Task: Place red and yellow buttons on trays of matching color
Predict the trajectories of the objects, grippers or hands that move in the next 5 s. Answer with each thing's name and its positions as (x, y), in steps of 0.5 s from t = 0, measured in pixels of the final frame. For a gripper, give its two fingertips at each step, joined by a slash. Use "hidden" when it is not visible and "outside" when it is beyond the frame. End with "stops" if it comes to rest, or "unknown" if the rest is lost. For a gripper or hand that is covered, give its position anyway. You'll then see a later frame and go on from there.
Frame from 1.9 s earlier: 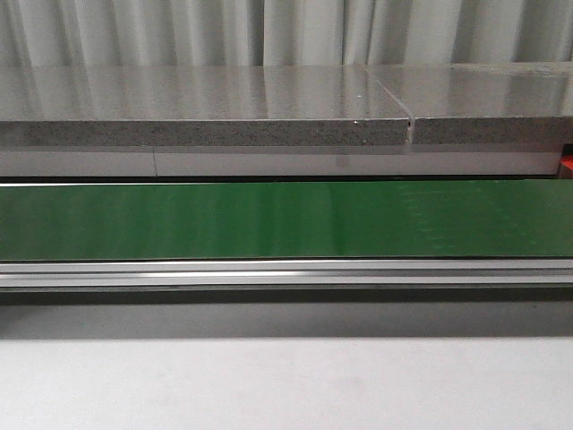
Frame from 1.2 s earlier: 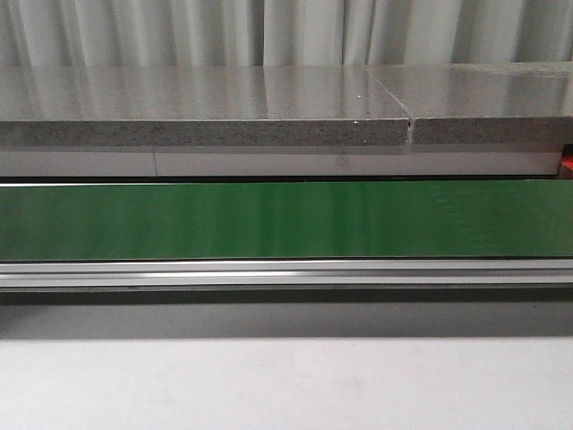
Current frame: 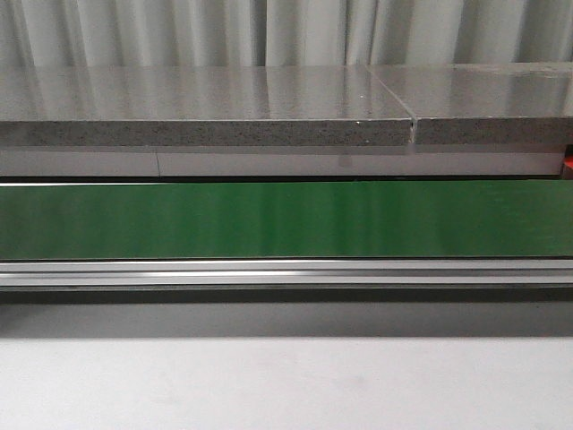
red push button: hidden hidden hidden hidden hidden hidden hidden hidden hidden (37, 186) (63, 186)

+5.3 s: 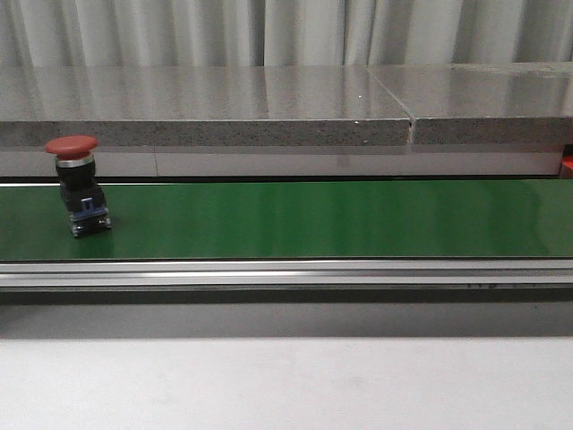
red push button: (79, 185) (105, 185) (131, 185) (157, 185) (182, 185) (203, 185) (232, 185) (256, 184) (274, 176) (347, 116) (451, 59)
yellow push button: hidden hidden hidden hidden (1, 201) (4, 185) (20, 184) (42, 183) (65, 183) (92, 183) (115, 183)
robot's right gripper: outside outside outside outside outside outside (316, 59)/(380, 52) (248, 156)/(306, 141) (249, 158)/(282, 150) (307, 62)/(343, 63) (551, 17)/outside

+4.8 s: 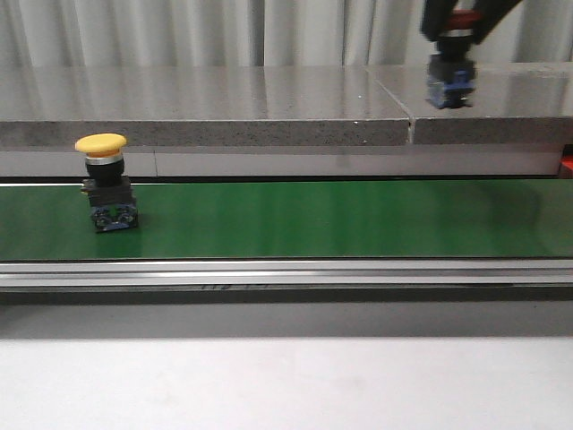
yellow push button: (107, 183) (127, 183) (152, 182) (177, 182) (202, 182) (226, 182) (251, 181) (276, 181) (303, 181) (329, 180) (355, 180)
robot's right gripper: (446, 24)/(483, 28) outside outside outside outside outside outside outside outside (541, 27)/outside (422, 133)/(460, 127)

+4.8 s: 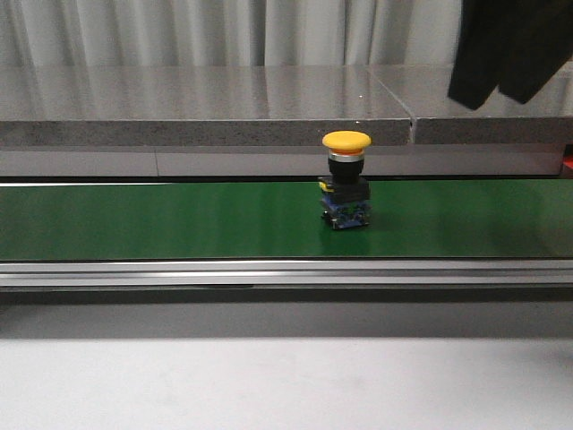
yellow push button: (346, 180) (368, 179) (378, 153) (444, 123) hidden hidden hidden hidden hidden hidden hidden
robot's right gripper: (469, 93)/(511, 89) (381, 149)/(419, 143) (368, 154)/(394, 150) (417, 91)/(453, 93) outside outside outside outside outside outside outside

